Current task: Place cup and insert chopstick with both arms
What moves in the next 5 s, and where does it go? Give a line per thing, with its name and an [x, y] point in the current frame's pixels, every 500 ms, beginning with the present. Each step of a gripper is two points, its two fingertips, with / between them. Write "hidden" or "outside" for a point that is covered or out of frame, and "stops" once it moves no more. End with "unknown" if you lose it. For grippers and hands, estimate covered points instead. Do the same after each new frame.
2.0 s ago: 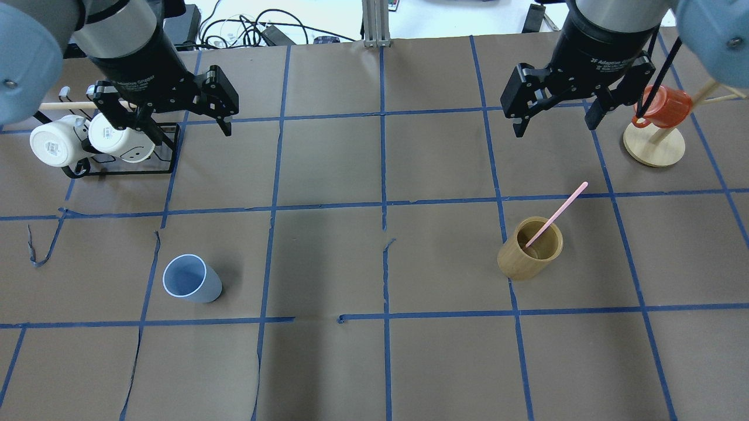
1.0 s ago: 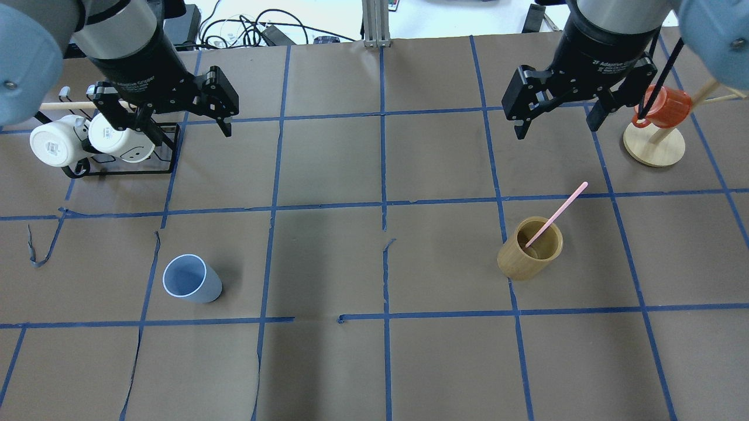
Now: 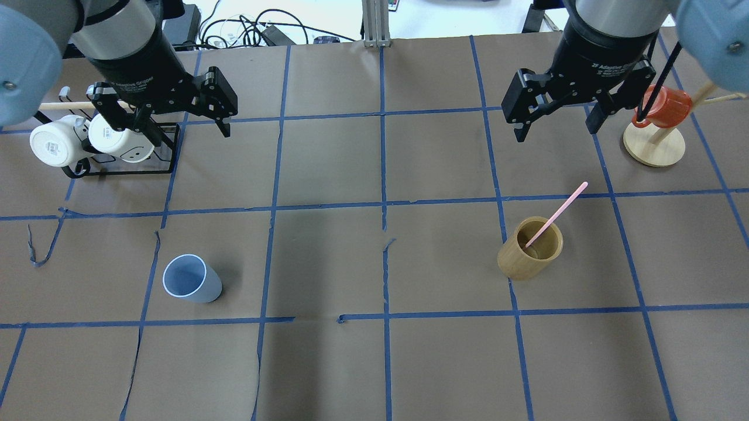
light blue cup: [193, 280] [193, 280] [193, 280] [193, 280] [193, 280] [193, 280] [193, 280] [193, 279] [193, 277] [201, 267] [275, 246]
robot's left gripper: [162, 141]/[225, 132] [163, 142]/[226, 133] [158, 142]/[221, 134] [166, 179]/[219, 175] [189, 242]/[236, 239] [185, 252]/[232, 251] [183, 263]/[231, 261] [191, 274]/[232, 272] [210, 273]/[213, 273] [221, 255]/[223, 255] [289, 233]/[291, 232]
robot's right gripper: [521, 136]/[587, 129] [520, 136]/[586, 129] [522, 138]/[588, 131] [521, 140]/[587, 133] [515, 131]/[576, 125] [513, 153]/[571, 153] [526, 179]/[584, 192] [546, 187]/[600, 199] [553, 189]/[590, 197] [563, 192]/[578, 195] [565, 188]/[576, 191]

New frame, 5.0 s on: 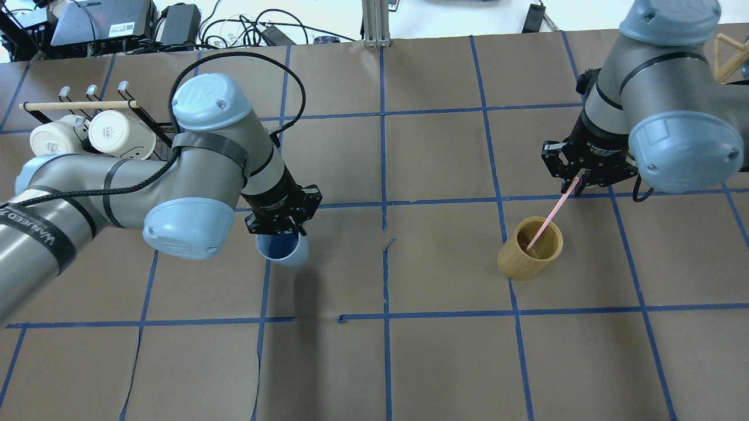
light blue cup: [282, 244] [345, 241] [366, 250] [380, 256] stops
pink chopstick: [549, 219] [558, 217] [556, 217] [555, 212] [555, 201] [557, 178] [539, 147] [482, 133] [404, 142] [387, 174] [385, 185]
tan bamboo holder: [530, 248] [553, 256] [544, 255] stops
robot's left gripper: [296, 232]/[298, 232] [362, 228]/[363, 226] [389, 242]/[391, 241] [388, 248]/[400, 235] [372, 222]/[404, 187] [289, 169]/[340, 145] [200, 137]/[259, 137] [190, 123]/[247, 125] stops
robot's right gripper: [565, 188]/[576, 190] [568, 183]/[574, 184] [567, 181]/[572, 182] [568, 174]/[573, 175] [569, 156]/[575, 157] [576, 132]/[582, 134] [557, 98]/[564, 100] [492, 86]/[499, 86] [406, 106]/[413, 108] [389, 143]/[395, 144] [386, 156]/[392, 157]

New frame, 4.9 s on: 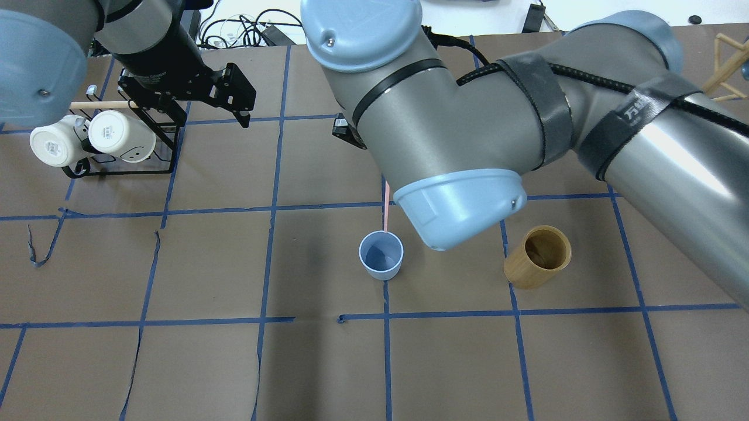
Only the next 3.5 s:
pink chopstick: [387, 180] [378, 204] [385, 224] stops
robot's right gripper: [388, 154]/[393, 155] [375, 168]/[383, 169] [367, 174]/[397, 178] [362, 163]/[421, 168] [413, 158]/[474, 155] [468, 160]/[531, 161] [507, 149]/[573, 146] [530, 145]/[597, 141]

